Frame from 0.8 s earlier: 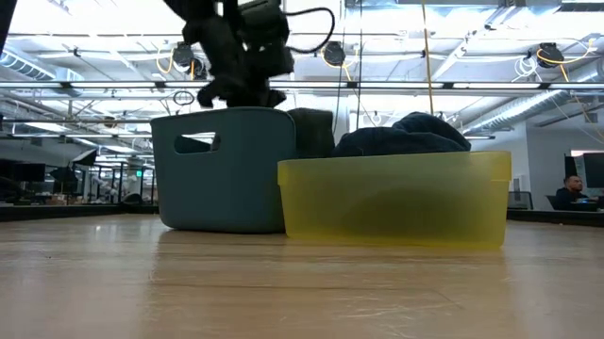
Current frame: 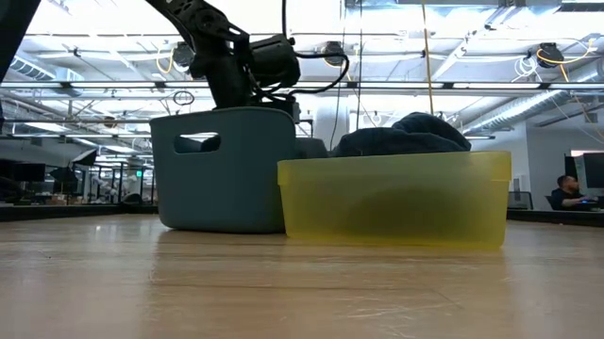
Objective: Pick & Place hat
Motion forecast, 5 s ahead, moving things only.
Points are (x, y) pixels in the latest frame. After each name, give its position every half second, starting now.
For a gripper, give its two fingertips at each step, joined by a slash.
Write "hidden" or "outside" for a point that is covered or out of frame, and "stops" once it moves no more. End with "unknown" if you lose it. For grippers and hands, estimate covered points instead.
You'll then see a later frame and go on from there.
robot's left gripper: (271, 193)/(269, 194) (277, 179)/(267, 185) (275, 154)/(259, 156) (279, 103)/(270, 92) (272, 50)/(272, 32) (267, 3)/outside outside outside (169, 34)/outside (163, 62)/(136, 20) (162, 72)/(135, 33)
robot's right gripper: outside outside outside outside outside outside outside outside/(419, 9) (450, 21)/(437, 58) (454, 40)/(443, 72) (459, 50)/(447, 79)

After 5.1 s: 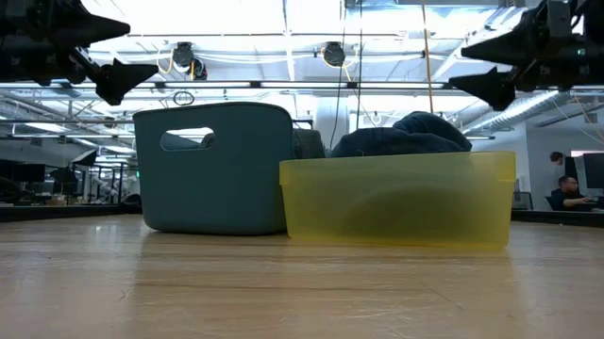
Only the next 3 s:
robot's left gripper: (162, 71)/(132, 31) (164, 83)/(136, 42) (164, 114)/(146, 78) (164, 131)/(148, 97) stops
robot's right gripper: (459, 54)/(448, 81) (457, 78)/(449, 103) (451, 120)/(452, 139) (450, 135)/(453, 156) stops

